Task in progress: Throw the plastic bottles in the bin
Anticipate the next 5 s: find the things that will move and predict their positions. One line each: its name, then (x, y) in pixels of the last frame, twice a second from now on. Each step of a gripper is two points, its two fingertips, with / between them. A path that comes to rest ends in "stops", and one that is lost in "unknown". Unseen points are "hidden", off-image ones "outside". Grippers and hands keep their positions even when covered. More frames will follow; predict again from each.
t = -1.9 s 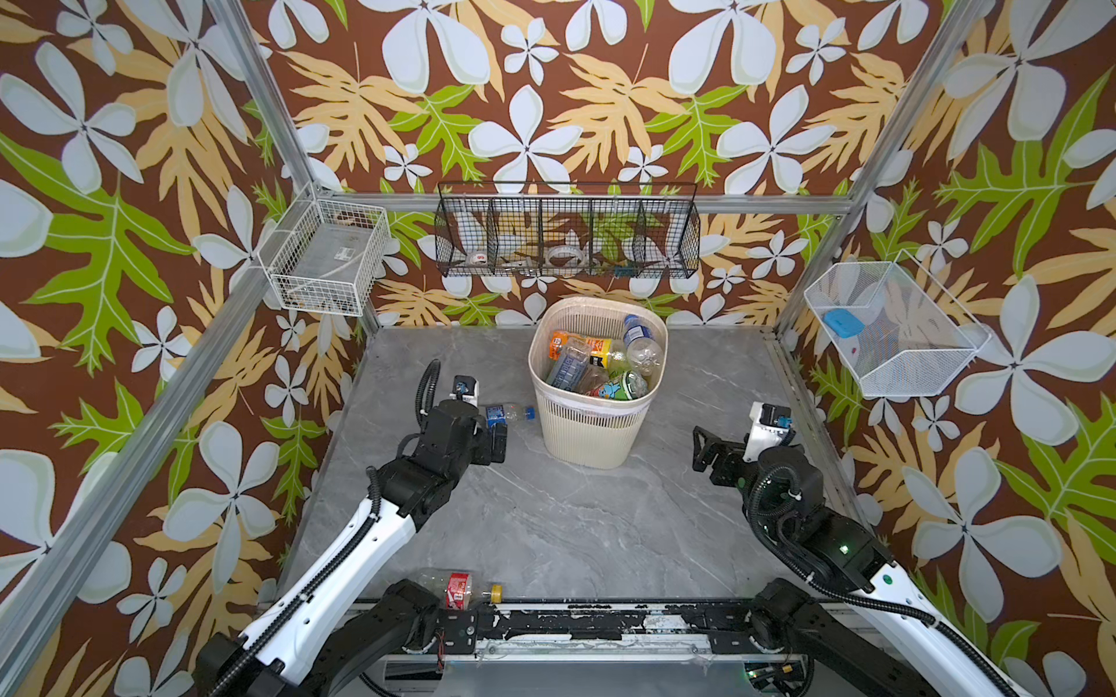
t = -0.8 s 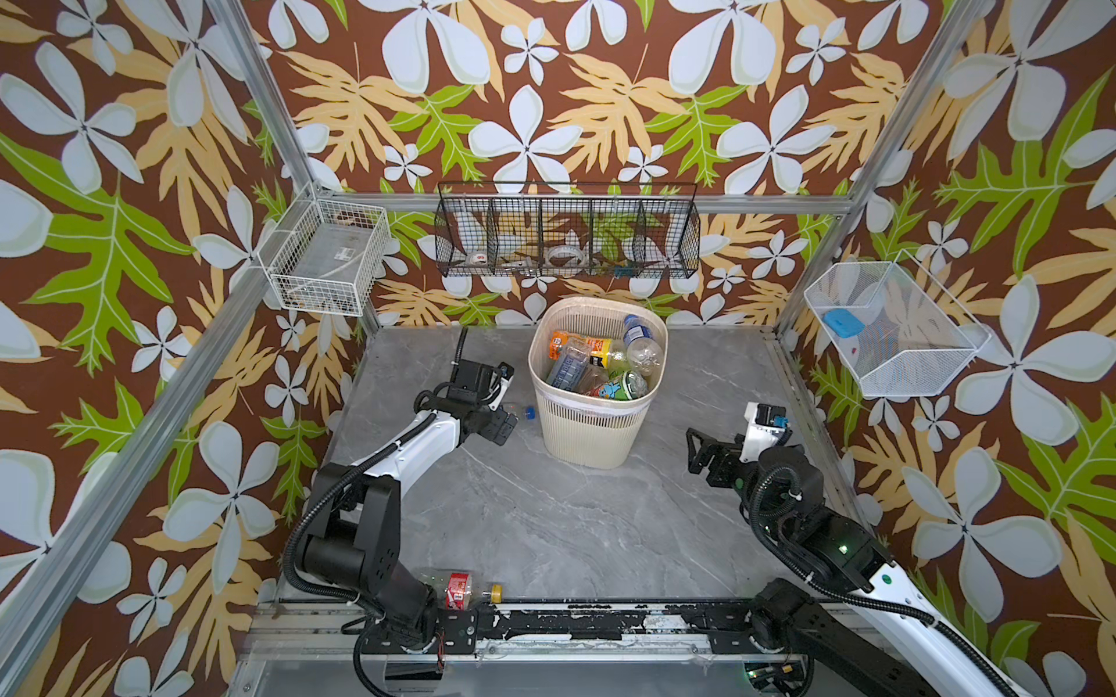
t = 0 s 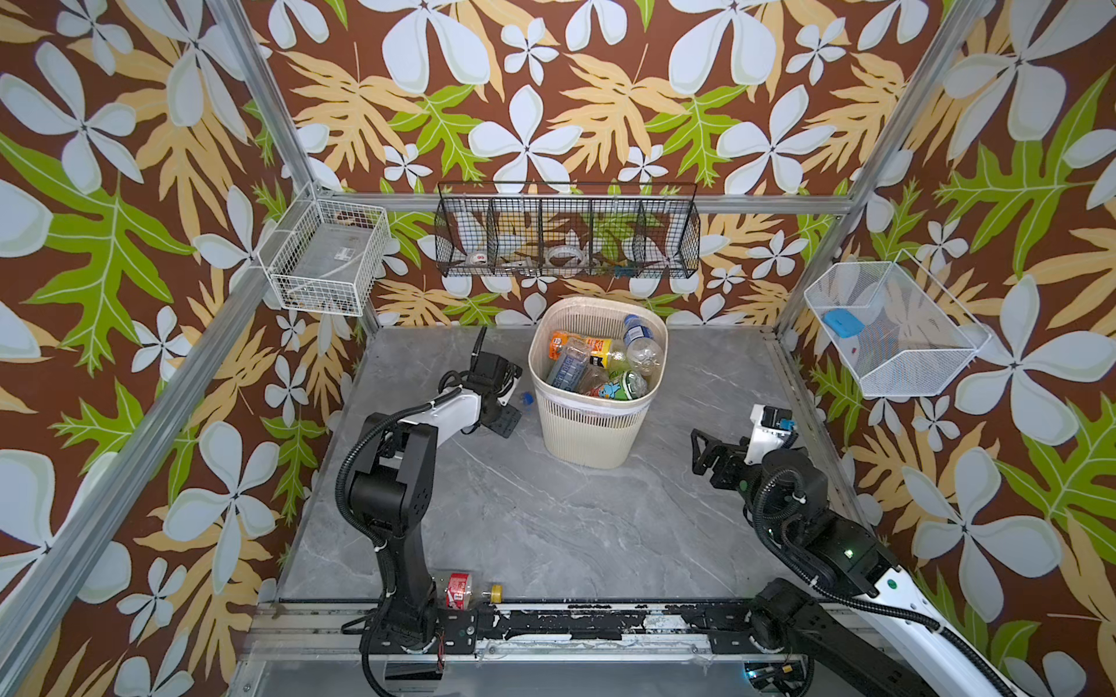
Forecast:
clear bottle with blue label and blue cap: (500, 411) (497, 404) (487, 377) (488, 355) (550, 334) (595, 336) (587, 371) stops
robot's left gripper: (484, 407)/(511, 423) (490, 410)/(508, 419) (475, 401)/(496, 403) (467, 372)/(490, 373) (563, 350)/(585, 356) (591, 342)/(614, 346) (563, 327)/(612, 332) (464, 406)/(514, 410) (423, 416)/(476, 409) (415, 426)/(466, 418) (414, 427)/(465, 419)
robot's right gripper: (692, 431)/(731, 440) (694, 431)/(733, 440) (695, 432)/(734, 441) (696, 432)/(735, 442) (700, 432)/(738, 442) (705, 432)/(743, 443) (706, 433)/(744, 444) (698, 437)/(738, 447) (622, 484)/(652, 476) (517, 589)/(540, 553) (479, 612)/(498, 574)

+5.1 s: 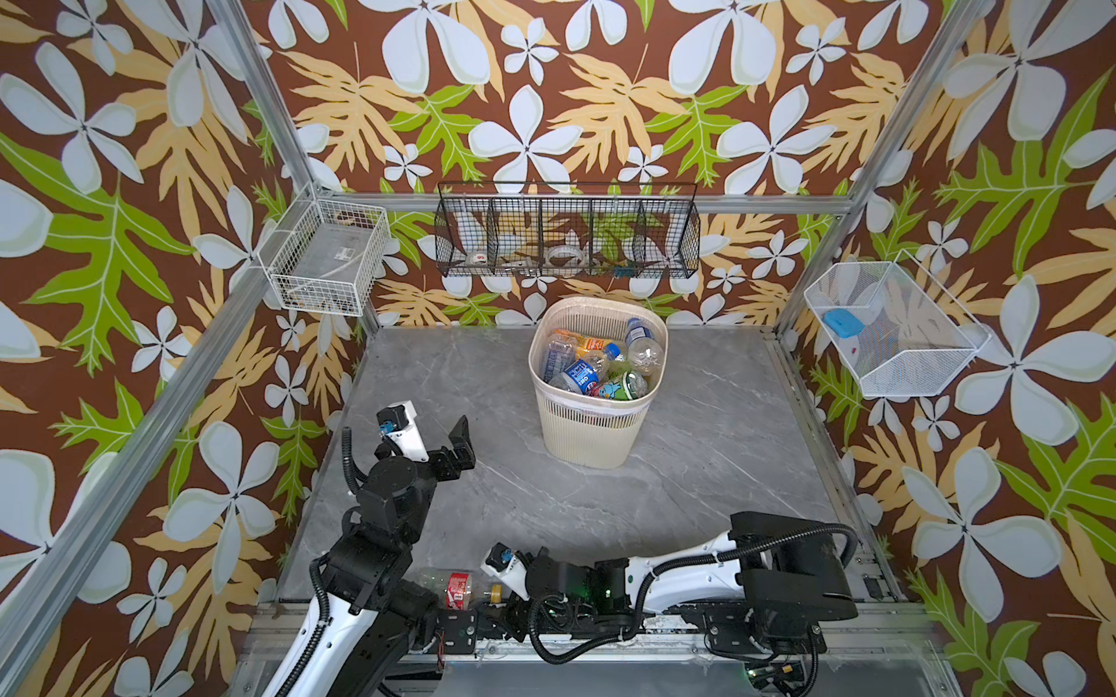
clear bottle with red label and yellow cap: (453, 591) (453, 589) (452, 587) (452, 587) (459, 555) (497, 448) (616, 293) (609, 303) (601, 324) (589, 333) (589, 333)
robot's left gripper: (414, 427)/(465, 419) (415, 427)/(466, 419) (415, 427)/(466, 419) (415, 428)/(466, 420) (412, 417)/(463, 410) (419, 402)/(468, 412) (447, 403)/(493, 418) (458, 397)/(504, 412) (462, 397)/(507, 411) (462, 401)/(507, 413) (424, 439)/(471, 429)
robot's right gripper: (476, 616)/(494, 578) (468, 615)/(481, 585) (469, 608)/(477, 591) (468, 609)/(477, 591) (473, 588)/(480, 575) (516, 475)/(526, 464) (634, 330)/(647, 322) (636, 328)/(645, 318) (623, 341)/(649, 313) (673, 359)/(724, 335) (713, 426)/(765, 431)

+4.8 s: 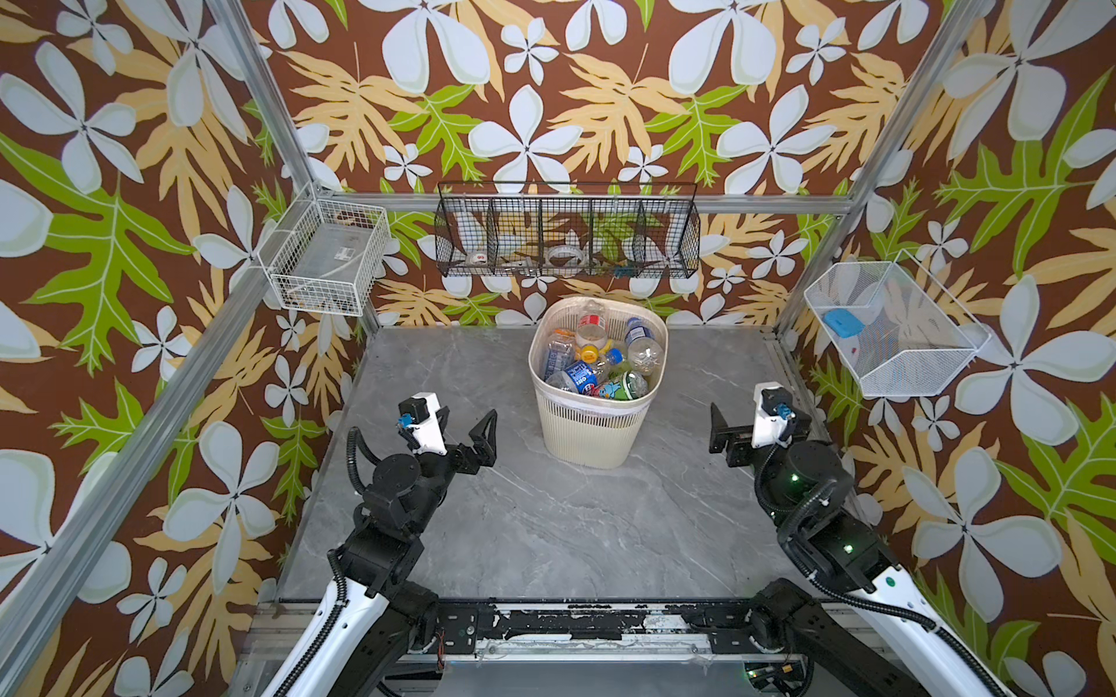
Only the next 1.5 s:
robot's left gripper: (448, 410)/(494, 412) (402, 450)/(450, 434) (403, 433)/(448, 421) (404, 430)/(449, 418)
robot's right gripper: (712, 405)/(766, 401) (736, 440)/(784, 454) (718, 425)/(763, 432) (715, 425)/(760, 432)

